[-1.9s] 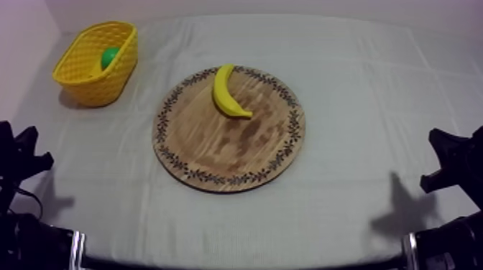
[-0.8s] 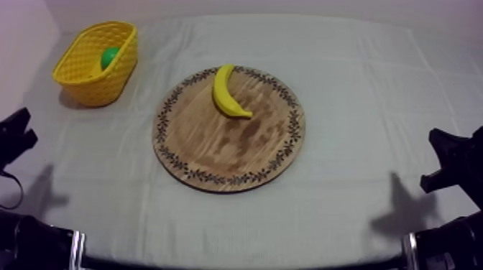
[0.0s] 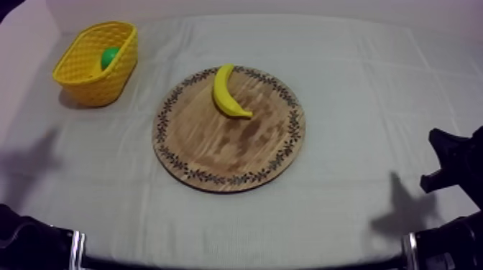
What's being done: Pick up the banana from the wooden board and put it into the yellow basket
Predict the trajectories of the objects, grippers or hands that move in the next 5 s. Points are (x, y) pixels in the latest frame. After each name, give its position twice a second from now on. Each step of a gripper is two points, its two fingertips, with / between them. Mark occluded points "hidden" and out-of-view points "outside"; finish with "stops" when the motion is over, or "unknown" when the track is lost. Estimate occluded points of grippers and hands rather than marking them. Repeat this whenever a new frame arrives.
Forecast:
yellow banana: (226, 96) (226, 96) (226, 96) (226, 96) (226, 96) (226, 96) (226, 96) (226, 96) (226, 96) (219, 86) (210, 73)
robot's left gripper: (22, 2)/(22, 2) outside outside (203, 23)/(203, 23) (211, 38)/(216, 38) (189, 41)/(229, 44) (183, 53)/(225, 58) (187, 75)/(225, 81) (196, 87)/(232, 93) (203, 92)/(231, 97) (210, 86)/(225, 89)

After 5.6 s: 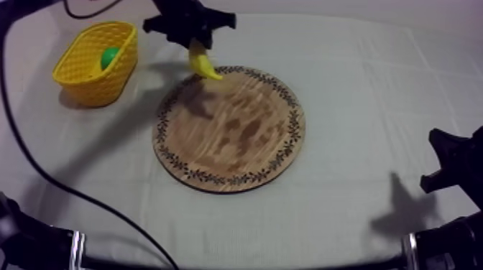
yellow banana: (199, 57) (118, 46) (52, 32) (49, 10) (61, 9) (75, 36) (87, 56) (97, 63) (100, 60) stops
robot's left gripper: (188, 50)/(205, 53) (104, 21)/(122, 23) (44, 13)/(61, 14) outside outside (67, 29)/(80, 28) (73, 41)/(86, 40) (65, 37)/(93, 36) (64, 26)/(86, 24) (54, 6)/(57, 6) (13, 11)/(13, 11)

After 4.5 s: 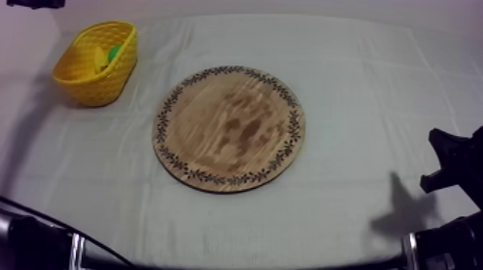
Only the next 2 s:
robot's left gripper: (54, 6)/(57, 6) (13, 11)/(13, 11) outside (19, 121)/(19, 121) (31, 139)/(31, 139)

